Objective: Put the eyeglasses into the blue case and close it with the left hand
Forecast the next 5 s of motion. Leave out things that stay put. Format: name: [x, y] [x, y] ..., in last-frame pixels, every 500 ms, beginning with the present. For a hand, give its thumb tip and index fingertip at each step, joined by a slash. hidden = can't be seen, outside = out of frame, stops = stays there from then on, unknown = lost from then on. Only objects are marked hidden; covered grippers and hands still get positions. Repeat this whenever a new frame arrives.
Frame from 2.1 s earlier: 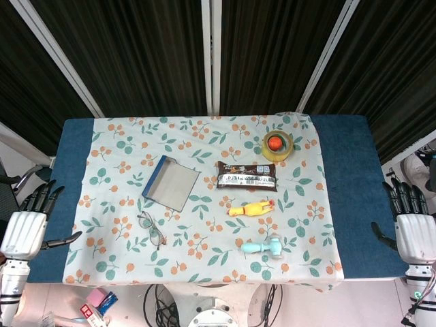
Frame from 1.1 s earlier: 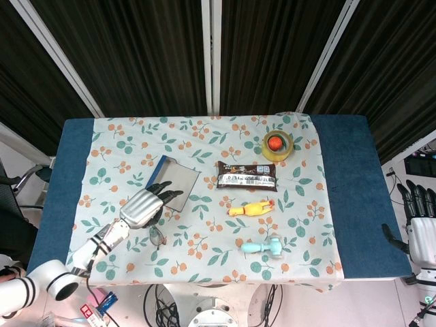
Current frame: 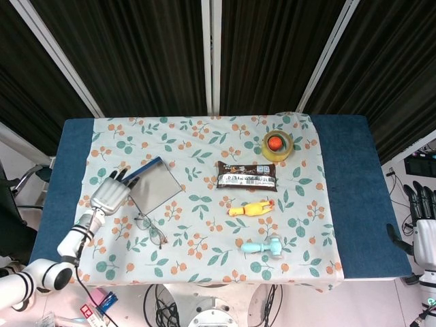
blue glasses case: [153, 186] [138, 185] stops
wire-frame eyeglasses: [151, 230] [150, 230] [150, 230] [150, 230] [150, 230] [150, 230] [150, 230] [149, 228] [149, 216] [144, 195] [137, 186]
left robot hand: [129, 189]/[139, 178] [117, 189]/[127, 173] [124, 221]/[137, 194] [138, 237]/[154, 216] [145, 233]/[159, 217] [151, 229]/[160, 219] [152, 227]/[159, 219] [151, 223]/[156, 216] [149, 212]/[153, 203] [144, 193]/[146, 181] [135, 187]/[134, 174]
right robot hand: [388, 224]/[404, 185] [387, 223]/[403, 184] [388, 223]/[404, 184] [386, 225]/[400, 185] [385, 224]/[399, 184] [387, 225]/[400, 185] [386, 225]/[399, 185] [384, 225]/[397, 185] [383, 225]/[395, 185] [387, 225]/[401, 185] [388, 224]/[402, 184]

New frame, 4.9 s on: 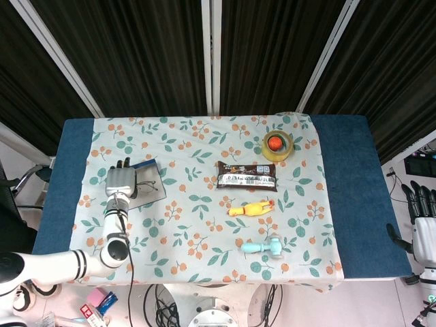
wire-frame eyeglasses: [138, 187] [137, 183] [139, 181] [139, 181] [139, 181] [139, 180] [137, 175] [137, 173] [137, 173] [137, 172] [136, 168]
left robot hand: [136, 187]/[134, 174] [135, 183]/[132, 171] [136, 181]/[134, 168] [139, 179]/[141, 159] [150, 187]/[154, 174] [146, 183]/[152, 167] [143, 180]/[150, 166] [136, 181]/[140, 168] [137, 194]/[142, 173] [141, 207]/[144, 181] [142, 198]/[140, 181]

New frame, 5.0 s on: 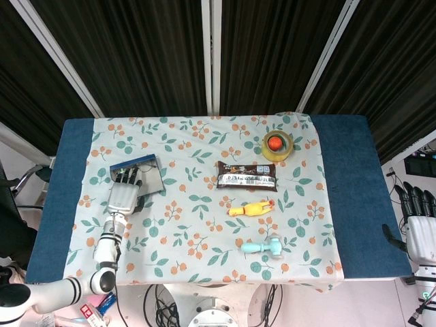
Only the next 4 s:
blue glasses case: [137, 178] [136, 176] [140, 181] [147, 204] [144, 207] [145, 202] [145, 203] [142, 211] [141, 214]
wire-frame eyeglasses: [136, 168] [136, 171] [140, 177] [148, 202] [145, 206] hidden hidden hidden hidden
left robot hand: [142, 198]/[140, 181] [135, 190]/[136, 177] [139, 192]/[138, 181] [134, 210]/[135, 200] [133, 202]/[133, 192] [141, 191]/[142, 182] [142, 191]/[145, 179] [142, 193]/[147, 169] [141, 193]/[139, 157]

